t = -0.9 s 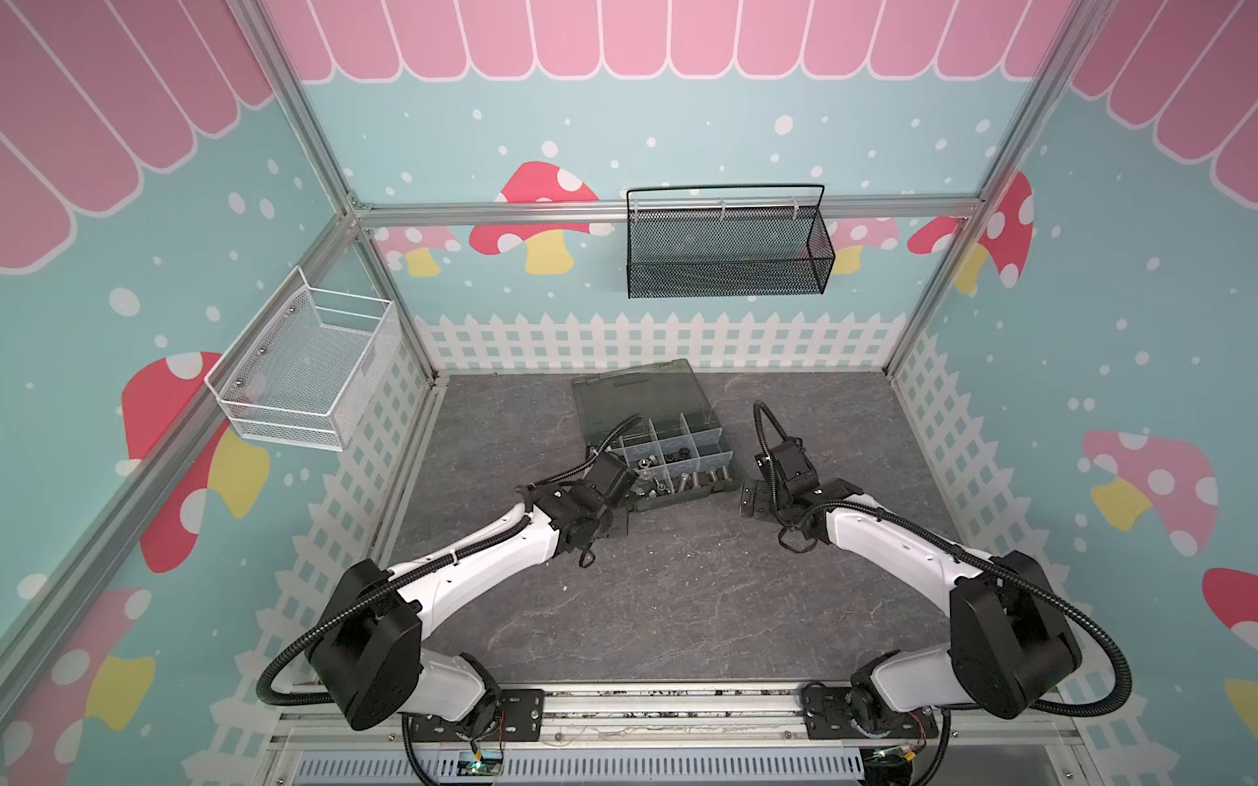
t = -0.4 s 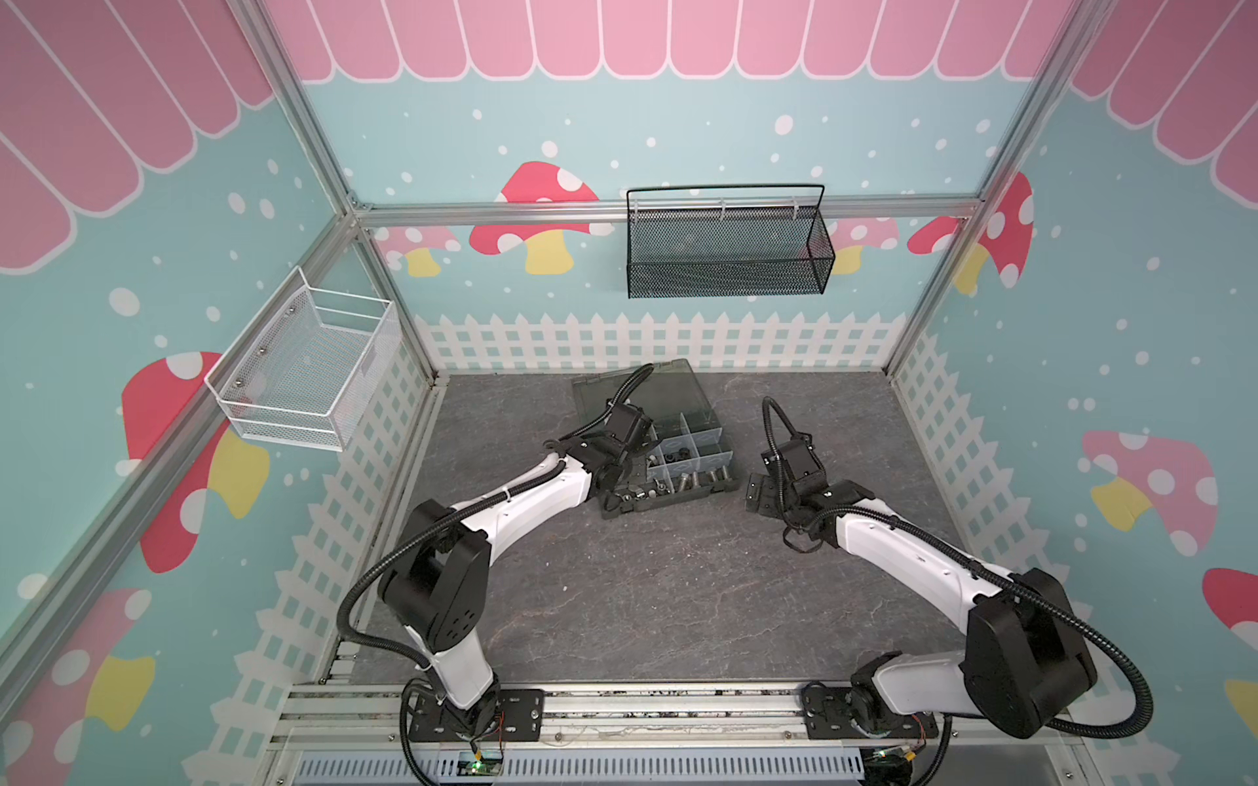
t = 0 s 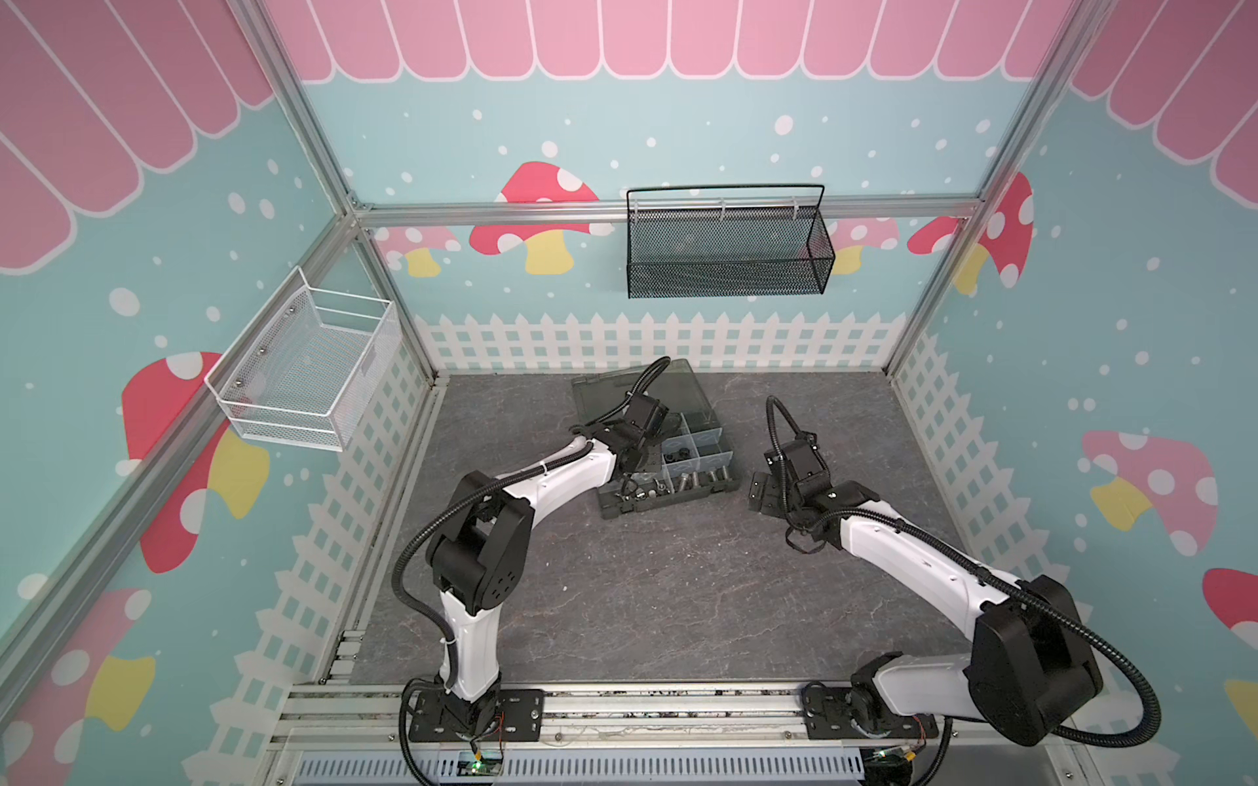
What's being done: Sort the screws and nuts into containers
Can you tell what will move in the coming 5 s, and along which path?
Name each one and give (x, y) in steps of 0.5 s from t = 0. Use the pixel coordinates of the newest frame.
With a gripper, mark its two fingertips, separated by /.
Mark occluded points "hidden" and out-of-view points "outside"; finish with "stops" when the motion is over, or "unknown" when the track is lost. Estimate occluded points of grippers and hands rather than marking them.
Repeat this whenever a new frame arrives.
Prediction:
robot's left gripper: (637, 452)/(645, 453) (637, 455)/(653, 455) (629, 447)/(654, 447) (574, 446)/(625, 442) (491, 481)/(546, 465) (434, 515)/(486, 487) (431, 513)/(479, 486) (452, 488)/(501, 472) (480, 460)/(526, 457) (492, 462)/(537, 462) (492, 462)/(537, 463)
robot's right gripper: (758, 489)/(807, 499) (758, 489)/(807, 499) (760, 488)/(810, 498) (781, 486)/(833, 500) (810, 493)/(862, 511) (827, 488)/(881, 508) (858, 485)/(914, 506) (869, 483)/(924, 505) (850, 488)/(904, 502) (826, 478)/(878, 483) (809, 474)/(859, 469)

